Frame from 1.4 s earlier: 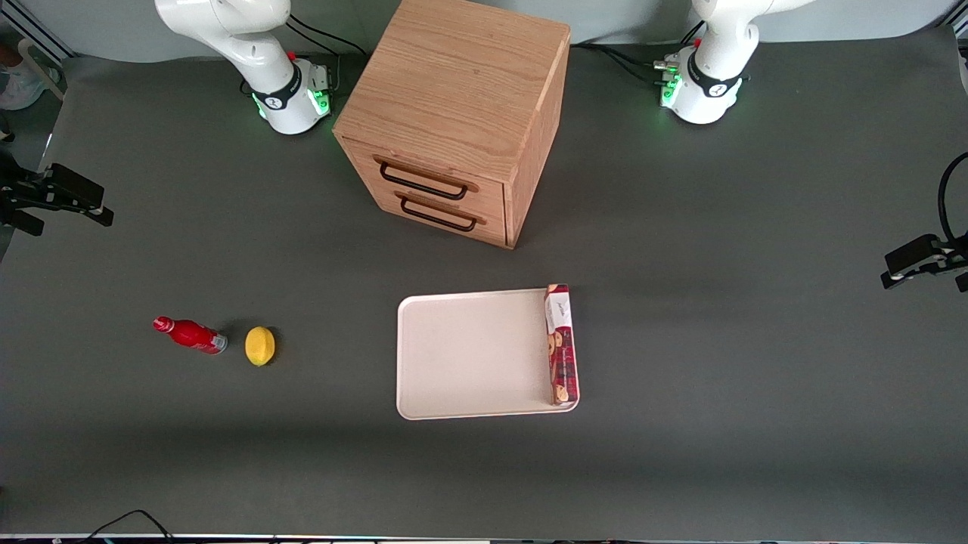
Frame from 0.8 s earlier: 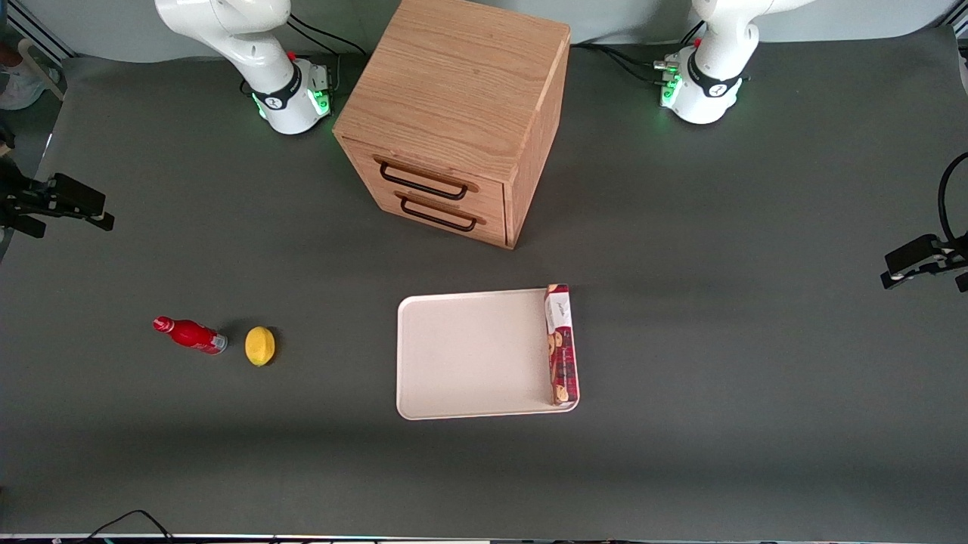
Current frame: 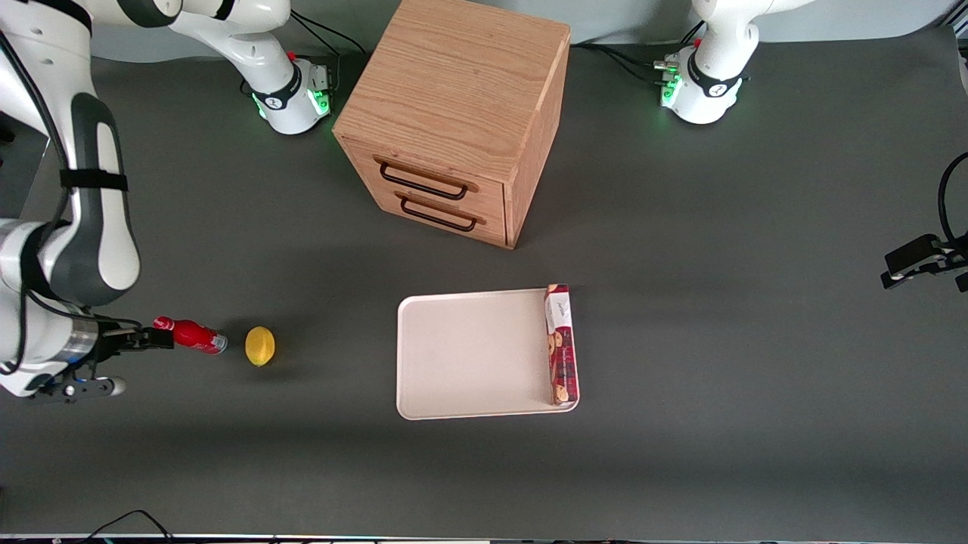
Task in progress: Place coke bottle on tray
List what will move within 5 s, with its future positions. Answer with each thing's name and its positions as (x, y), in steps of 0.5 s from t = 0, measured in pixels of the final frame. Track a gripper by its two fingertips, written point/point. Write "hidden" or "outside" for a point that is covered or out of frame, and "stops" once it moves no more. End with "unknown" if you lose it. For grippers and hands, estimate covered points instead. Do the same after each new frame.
red coke bottle: (192, 335) (192, 335) (192, 335) (192, 335) (193, 338) (171, 331) (214, 299) (309, 288) (392, 323) (412, 337) (414, 338)
gripper: (120, 349)/(169, 344) (149, 344)/(193, 339) (141, 326)/(181, 323) (146, 323)/(179, 320) (157, 324)/(172, 323) (129, 321)/(146, 318) (130, 270)/(149, 266) (285, 258)/(303, 259) (373, 303)/(388, 308) (394, 317)/(408, 323) (372, 320)/(408, 335)

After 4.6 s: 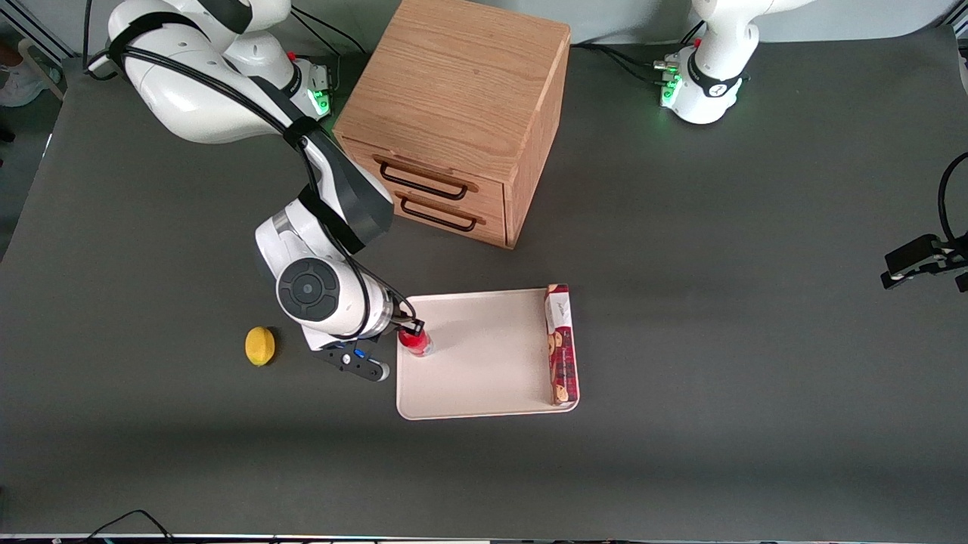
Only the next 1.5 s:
gripper: (390, 317)/(410, 325) (354, 317)/(395, 333) (168, 262)/(231, 263) (89, 246)/(149, 247)

